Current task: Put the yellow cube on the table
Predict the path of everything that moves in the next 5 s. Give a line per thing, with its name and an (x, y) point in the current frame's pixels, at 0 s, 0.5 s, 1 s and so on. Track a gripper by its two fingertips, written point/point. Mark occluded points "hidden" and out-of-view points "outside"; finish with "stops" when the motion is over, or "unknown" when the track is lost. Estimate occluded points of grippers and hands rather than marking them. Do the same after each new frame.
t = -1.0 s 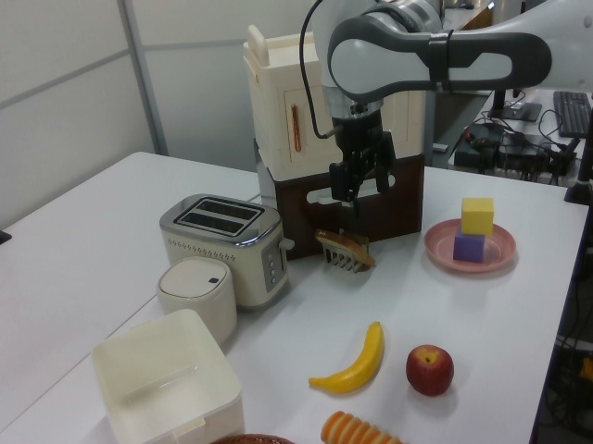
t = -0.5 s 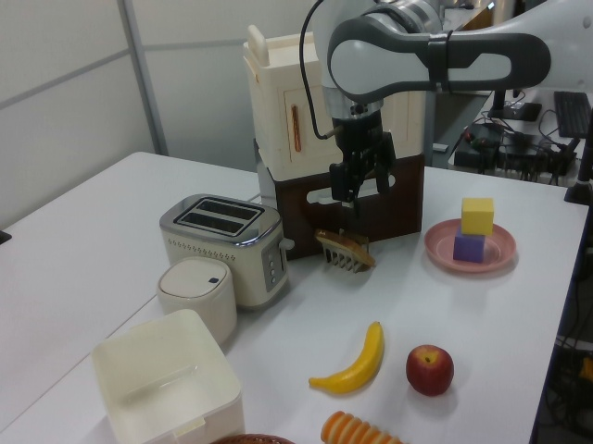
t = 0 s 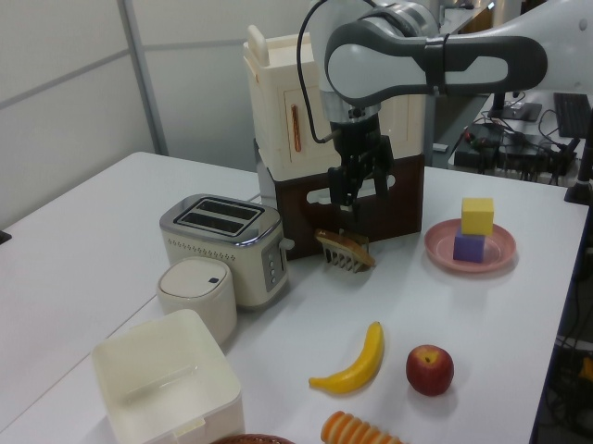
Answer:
yellow cube: (477, 216) (477, 216) (477, 216) (477, 216) (477, 216) (477, 216) (477, 216) (477, 216) (477, 216) (463, 214) (384, 267)
gripper: (382, 197)/(354, 221) (378, 204)/(351, 229) (372, 226)/(363, 253) (357, 252)/(361, 278) (356, 268)/(362, 296) (425, 193)/(411, 218) (480, 171)/(469, 194) (479, 188)/(476, 213) (476, 203)/(474, 224) (468, 203)/(467, 217) (382, 253)/(372, 270)

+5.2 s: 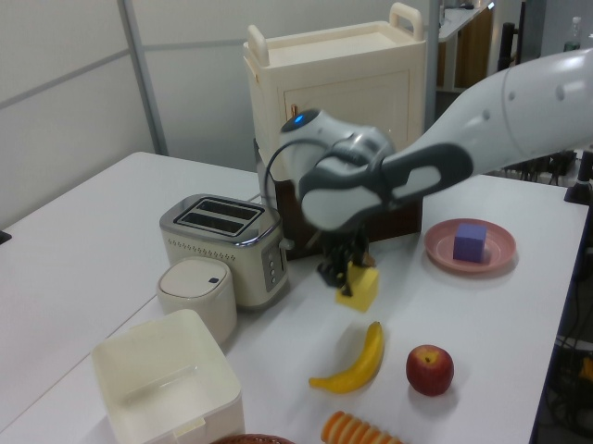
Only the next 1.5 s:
yellow cube: (357, 287) (339, 330) (335, 334) (335, 334)
gripper: (362, 274)/(349, 292) (344, 311)/(328, 335) (349, 281)/(324, 313) (377, 210)/(350, 235)

